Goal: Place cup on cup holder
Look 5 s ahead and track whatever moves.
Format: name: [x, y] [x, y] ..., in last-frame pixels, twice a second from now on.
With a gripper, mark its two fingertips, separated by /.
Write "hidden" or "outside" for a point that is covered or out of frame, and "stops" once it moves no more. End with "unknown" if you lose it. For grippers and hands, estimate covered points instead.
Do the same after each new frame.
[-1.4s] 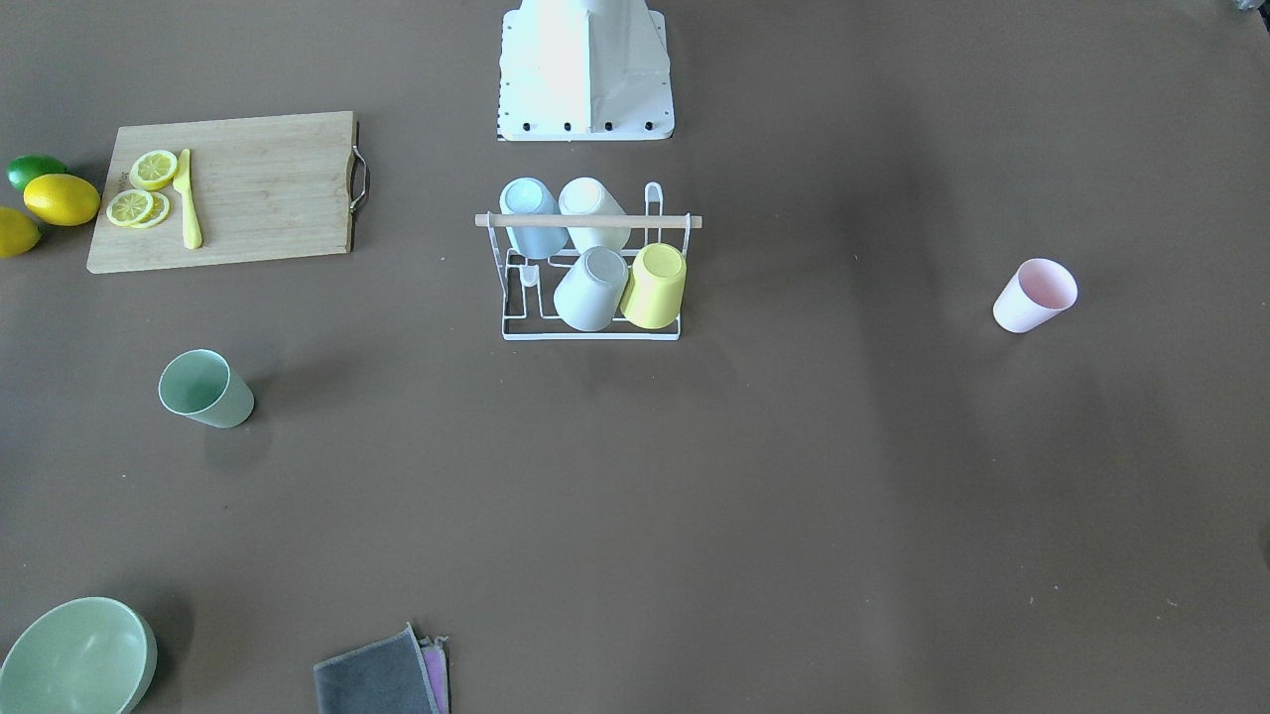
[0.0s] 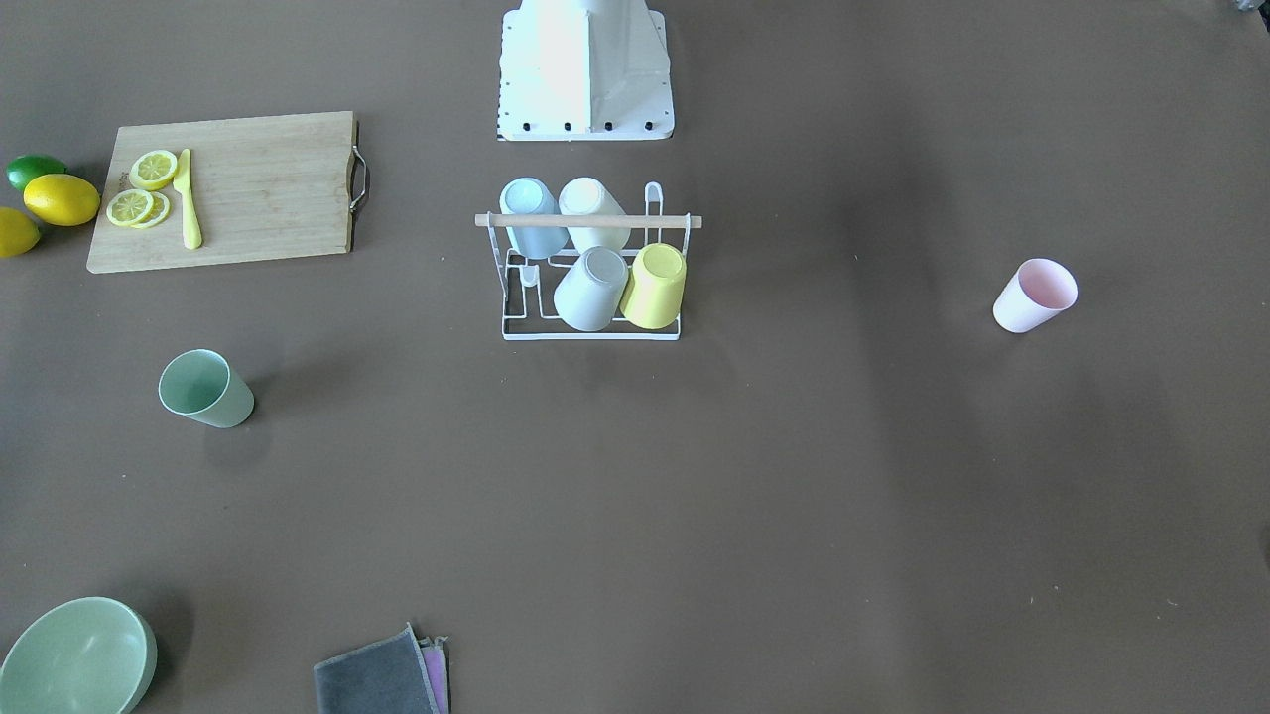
robot's left gripper: outside outside outside outside outside outside outside outside outside/[1242, 308] outside/[1236, 342] outside/[1224, 347]
robot's right gripper: outside outside outside [81, 312]/outside [181, 341]/[88, 374] [252, 403]/[167, 446] [284, 422]/[215, 473] [261, 393]/[205, 456] [240, 399]/[207, 472] [239, 398]/[216, 472] [241, 392]/[218, 465]

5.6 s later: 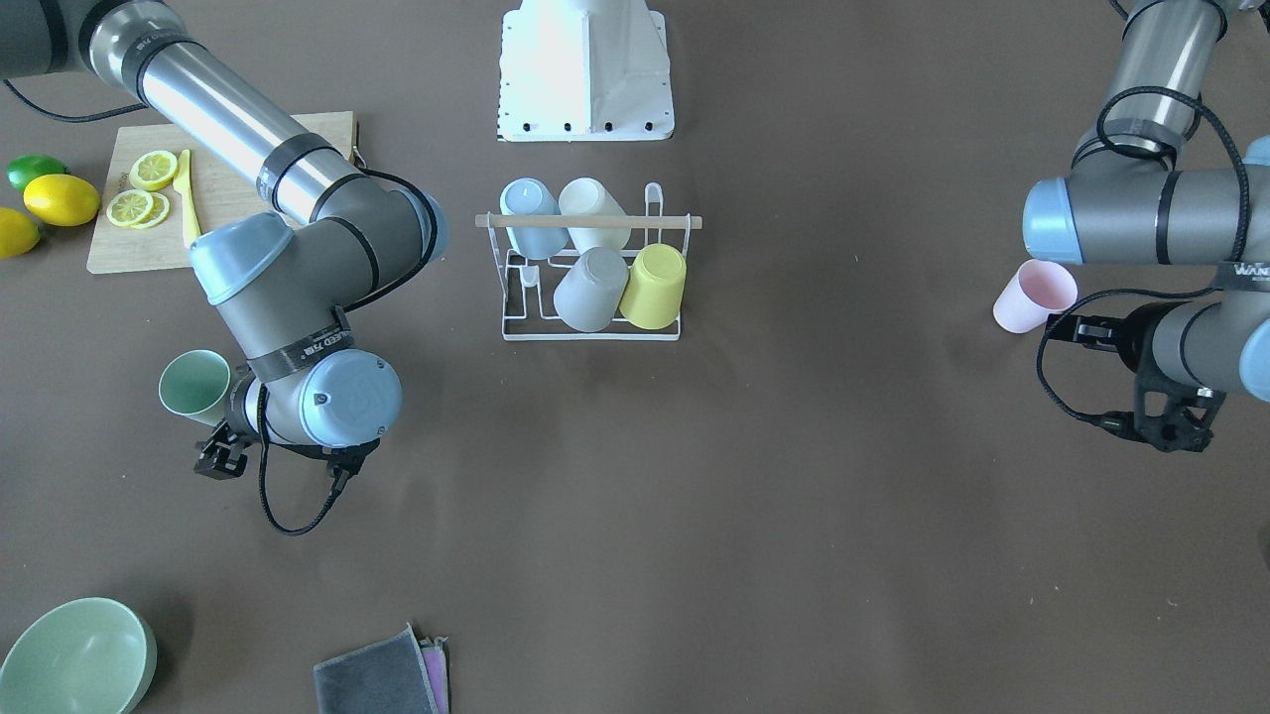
green cup: [206, 389] [204, 386] [202, 383] [200, 381] [197, 380] [194, 379] [189, 376] [181, 369] [176, 367] stops
robot's left gripper: [1136, 341]/[1058, 328] [1121, 335]/[1046, 323] [1104, 332]/[1035, 327] [1072, 335]/[1005, 327] [1057, 328]/[992, 314] [1057, 326]/[993, 308] [1051, 327]/[988, 309] [1051, 324]/[990, 304] [1051, 319]/[989, 300] stops
robot's right gripper: [247, 376]/[212, 446] [250, 359]/[213, 425] [254, 354]/[220, 418] [246, 353]/[212, 417] [238, 353]/[204, 417] [230, 354]/[198, 418] [221, 351]/[190, 415] [215, 345]/[185, 408] stops

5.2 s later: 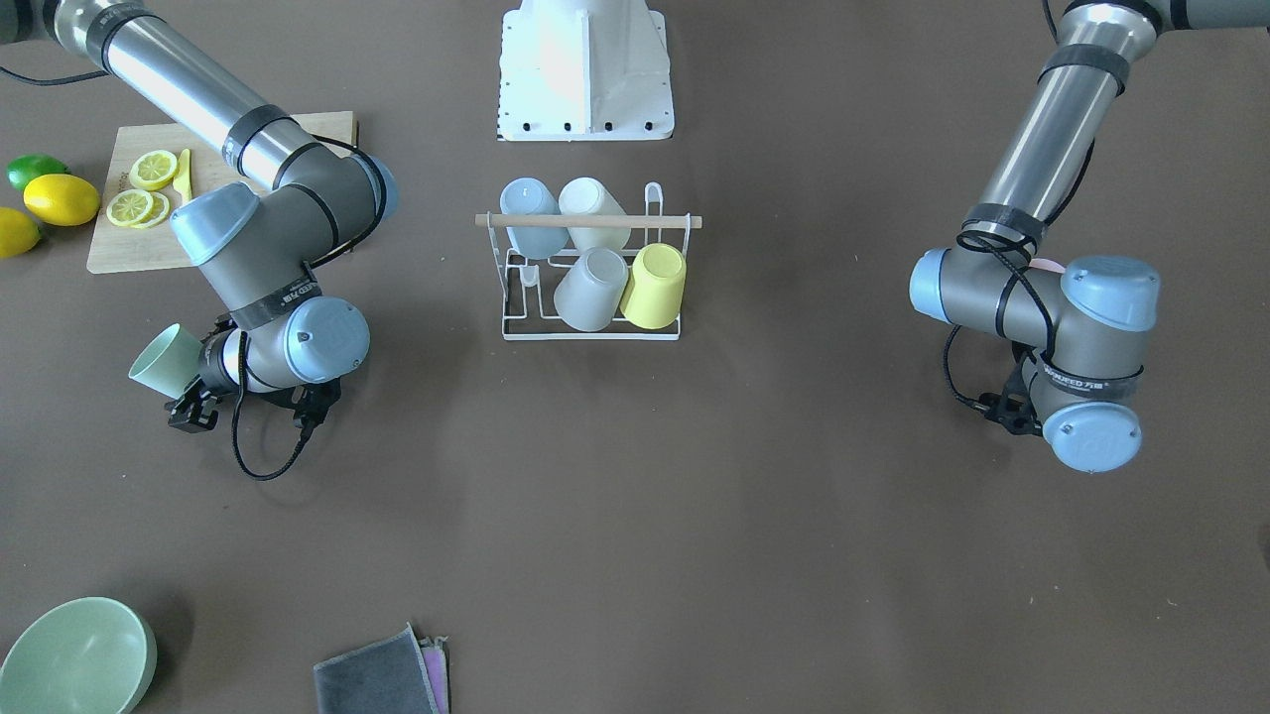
green cup: [169, 365] [161, 368] [151, 373] [139, 379] [123, 387] [106, 382] [100, 367] [132, 345] [211, 313] [290, 281] [368, 258]
pink cup: [1034, 296] [1034, 291] [1046, 293] [1066, 297] [1085, 305] [1068, 333] [1031, 365] [981, 368] [914, 333] [848, 298] [811, 255]
robot's left gripper: [1057, 312]/[995, 293] [1049, 306]/[1001, 291] [1055, 289]/[1008, 273] [1077, 279]/[1028, 256] [1126, 311]/[1070, 287] [1132, 355]/[1072, 327] [1090, 377]/[1026, 353] [988, 407]/[928, 379] [908, 406]/[853, 366] [853, 344]/[806, 300] [803, 268]/[766, 216]
robot's right gripper: [205, 348]/[177, 408] [197, 359]/[176, 405] [191, 362]/[171, 408] [179, 366]/[160, 414] [165, 373]/[148, 424] [138, 370]/[124, 424] [136, 347]/[120, 401] [187, 345]/[165, 401] [281, 320]/[255, 375] [343, 275]/[309, 332] [438, 242]/[400, 299]

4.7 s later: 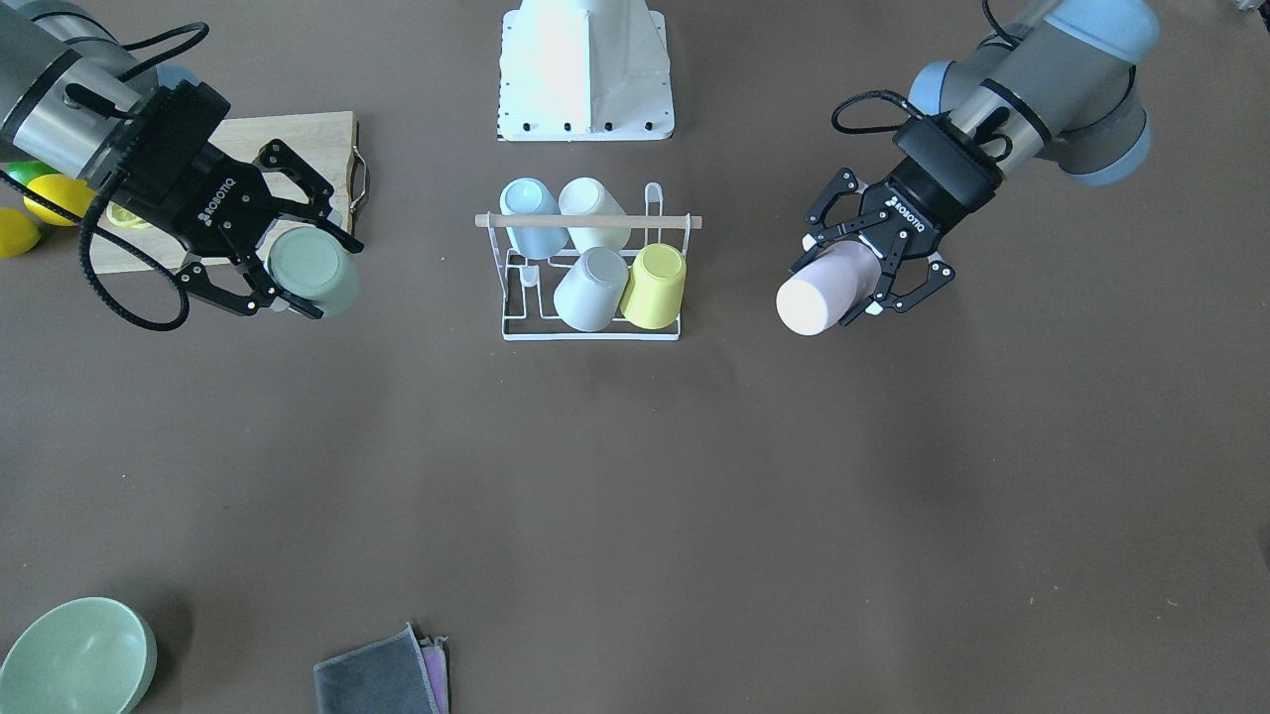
green cup: [314, 272] [392, 252] [453, 257] [513, 265] [536, 268] [534, 264] [529, 259] [528, 253] [524, 283] [523, 298] [524, 296]
pink cup: [828, 288] [804, 240] [749, 188] [691, 134] [659, 133] [647, 145] [646, 151] [647, 154] [647, 157] [648, 160] [649, 168]
robot's left gripper: [838, 324]/[793, 278] [784, 244]/[750, 191] [691, 178]/[662, 126] [679, 150]/[646, 100] [664, 160]/[630, 113] [650, 172]/[617, 126] [652, 174]/[621, 129] [652, 178]/[620, 135] [652, 182]/[621, 140] stops
robot's right gripper: [357, 263]/[321, 321] [480, 232]/[443, 288] [553, 230]/[516, 281] [572, 267]/[535, 316] [575, 268]/[541, 316] [576, 260]/[542, 308] [563, 252]/[529, 299] [565, 247]/[533, 294] [569, 233]/[525, 296] stops

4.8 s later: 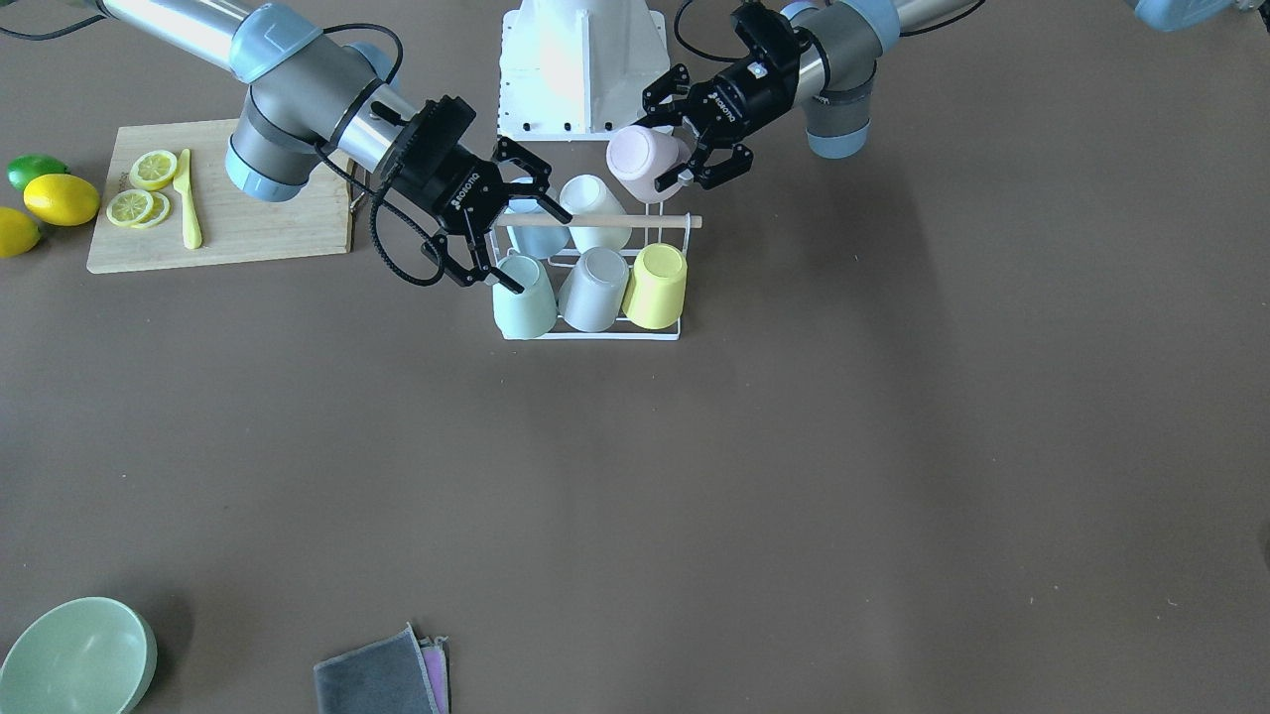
pink cup: [649, 161] [650, 178] [652, 195] [653, 208] stops
robot's left gripper: [653, 187]/[622, 145] [655, 192]/[624, 150] [665, 204]/[630, 162] [677, 207]/[632, 154] [677, 188]/[630, 133] [749, 257]/[686, 206] [856, 359]/[774, 315] [965, 397]/[879, 345] [1065, 332]/[982, 285] [1169, 304]/[1088, 275] [1253, 302]/[1167, 295]
robot's right gripper: [571, 231]/[526, 295] [574, 225]/[529, 290] [576, 187]/[524, 248] [497, 220]/[436, 277] [367, 274]/[290, 323] [180, 291]/[75, 327] outside outside outside outside outside

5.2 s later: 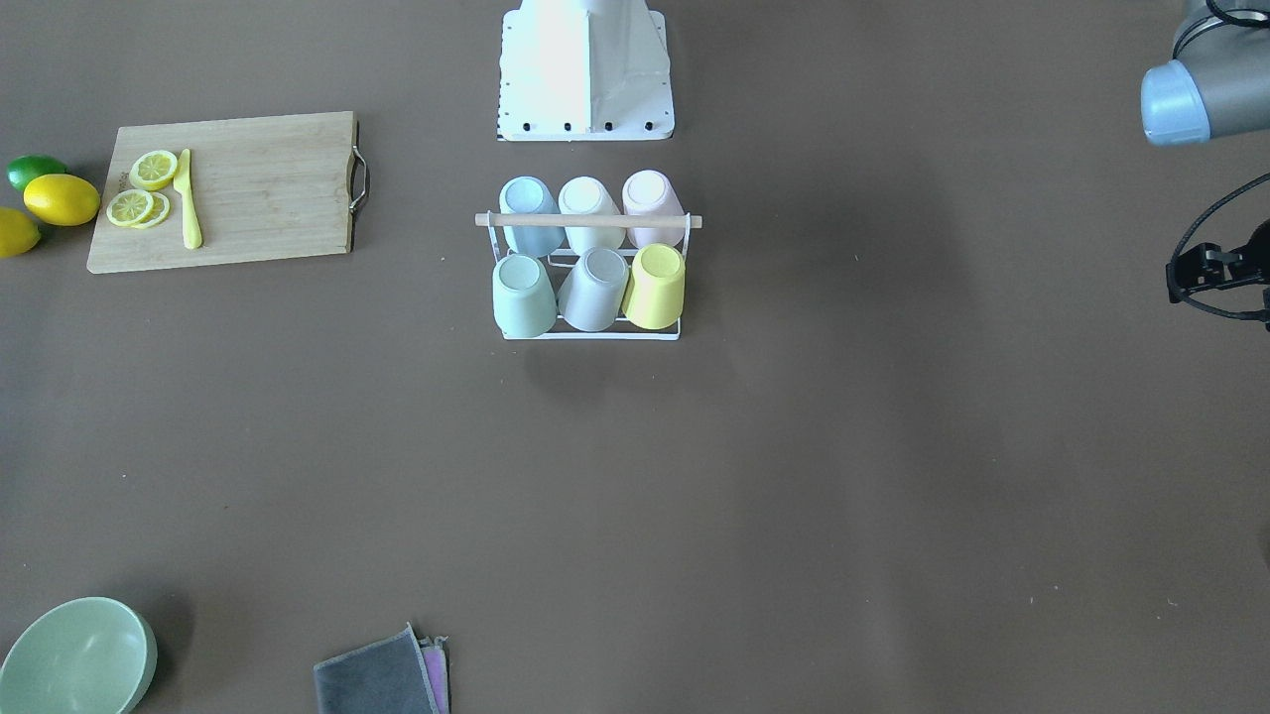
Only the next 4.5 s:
robot's left gripper: outside/[1197, 296] outside outside outside outside outside outside stops

